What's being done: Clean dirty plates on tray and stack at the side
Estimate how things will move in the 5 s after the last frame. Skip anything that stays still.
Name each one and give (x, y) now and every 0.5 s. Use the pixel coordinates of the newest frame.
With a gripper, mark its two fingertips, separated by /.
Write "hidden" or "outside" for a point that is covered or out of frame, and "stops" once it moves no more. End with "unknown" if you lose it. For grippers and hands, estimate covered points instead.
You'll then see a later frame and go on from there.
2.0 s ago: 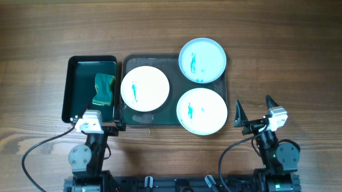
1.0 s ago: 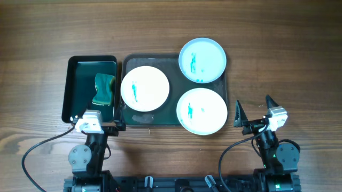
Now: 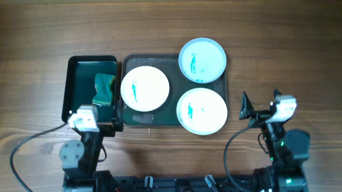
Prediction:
robot's left gripper: (86, 101)/(116, 102) (82, 81)/(112, 79) (102, 76)/(127, 72) (104, 80)/(128, 75) (77, 89)/(103, 78) (74, 94)/(98, 83) (75, 93)/(99, 82) (84, 90)/(101, 83) (96, 96)/(110, 91) (104, 93)/(107, 92) (105, 92)/(105, 92)
robot's right gripper: (245, 91)/(274, 89) (246, 65)/(276, 65) (230, 61)/(254, 61) (187, 68)/(202, 68) (168, 80)/(180, 79) (165, 80)/(171, 80) (167, 86)/(169, 86) stops

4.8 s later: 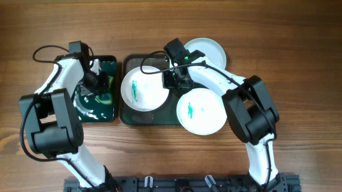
green and yellow sponge: (104, 90) (109, 79) (130, 76) (134, 83) (138, 89) (138, 88) (151, 79) (158, 83) (156, 87) (145, 85) (160, 85)
white plate: (145, 89) (145, 88) (145, 87) (145, 87) (145, 87) (149, 86) (152, 84) (152, 85) stops
robot's left gripper: (106, 93)/(106, 93) (103, 80)/(103, 79) (129, 79)/(130, 79) (141, 89)/(141, 89) (137, 94)/(137, 94) (131, 90)/(131, 90) (158, 76)/(158, 76) (132, 88)/(132, 88) (163, 86)/(164, 86) (129, 87)/(129, 87) (163, 93)/(164, 93)
robot's right gripper: (167, 86)/(167, 86) (166, 87)/(167, 87) (167, 88)/(167, 88) (167, 88)/(167, 88) (167, 88)/(167, 88) (170, 92)/(170, 92) (175, 89)/(175, 90) stops

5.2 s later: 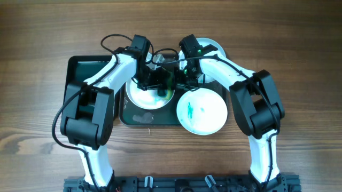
green and yellow sponge: (166, 85) (142, 84) (139, 95) (136, 91) (133, 86) (125, 74) (123, 72) stops
white plate: (150, 87) (149, 87) (151, 91) (150, 88) (151, 85) (158, 79) (168, 75) (175, 61) (180, 58) (179, 75) (208, 78)
robot's left gripper: (165, 88)/(165, 88) (134, 85)/(134, 85) (144, 97)/(144, 97) (155, 82)/(155, 82) (130, 80)/(131, 80) (120, 67)/(121, 67) stops
robot's right gripper: (172, 89)/(172, 89) (171, 88)/(171, 88) (172, 89)/(173, 89) (172, 88)/(172, 88) (172, 88)/(172, 88) (183, 75)/(183, 75) (193, 70)/(193, 70) (197, 58)/(197, 58) (198, 57)/(198, 57) (202, 66)/(202, 66) (289, 63)/(289, 63)

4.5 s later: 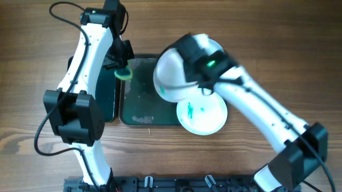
green and yellow sponge: (123, 72) (123, 72) (123, 72) (124, 72) (124, 71) (124, 71) (125, 71) (125, 70) (128, 69) (146, 91) (162, 95)
white plate: (179, 75) (208, 78) (237, 81) (255, 83) stops
white plate: (202, 111) (202, 111) (202, 111) (197, 109) (186, 104) (174, 98) (166, 94) (162, 92) (159, 87) stops
robot's left gripper: (123, 67)/(123, 67) (123, 67)/(123, 67) (123, 67)/(123, 67) (123, 67)/(123, 67) (123, 66)/(124, 66) (123, 66)/(124, 66) (124, 65)/(124, 65) (124, 65)/(124, 65) (129, 65)/(129, 65) (150, 93)/(150, 93) (167, 95)/(167, 95)
robot's right gripper: (202, 66)/(202, 66) (289, 63)/(289, 63) (278, 94)/(280, 95) (249, 94)/(252, 96) (221, 115)/(225, 116) (213, 114)/(213, 114) (182, 94)/(183, 94) (184, 89)/(188, 91) (182, 90)/(182, 90) stops

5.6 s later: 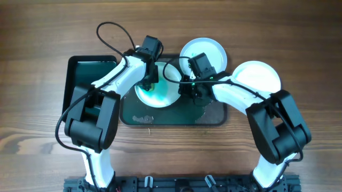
green and yellow sponge: (148, 83) (152, 94) (151, 92) (141, 95) (139, 93) (153, 102) (164, 91) (136, 89) (134, 81) stops
white plate: (158, 85) (156, 93) (155, 93) (155, 95) (154, 94) (154, 97) (155, 91) (154, 95) (165, 93) (181, 82) (186, 66)
robot's left gripper: (143, 82)/(144, 82) (166, 93)/(166, 93) (134, 89)/(134, 89) (165, 102)/(166, 102) (148, 86)/(148, 86) (155, 102)/(155, 102) (160, 88)/(160, 88) (130, 91)/(130, 91) (133, 76)/(133, 76) stops
robot's right gripper: (180, 91)/(180, 91) (179, 97)/(179, 97) (176, 97)/(176, 97) (178, 98)/(178, 98) (177, 96)/(177, 96) (177, 98)/(177, 98) (177, 96)/(178, 96) (175, 98)/(176, 98) (188, 95)/(188, 95) (210, 82)/(211, 81) (205, 68)/(205, 68)

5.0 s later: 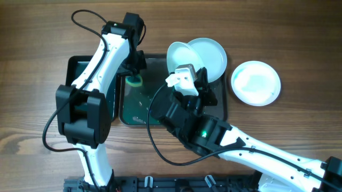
white plate: (186, 66) (180, 92) (208, 80) (256, 82) stops
pale blue-white plate: (203, 60) (203, 60) (203, 60) (203, 60) (203, 60) (203, 60) (199, 63) (190, 76) (189, 81) stops
robot's right gripper: (205, 68)/(205, 68) (198, 84)/(199, 84) (248, 75)/(248, 75) (282, 89)/(284, 92) (244, 56)/(252, 59) (218, 71)/(223, 73) (219, 78)/(220, 79) (205, 86)/(212, 87) (203, 79)/(208, 77) (208, 70)/(214, 69) (204, 84)/(205, 84)

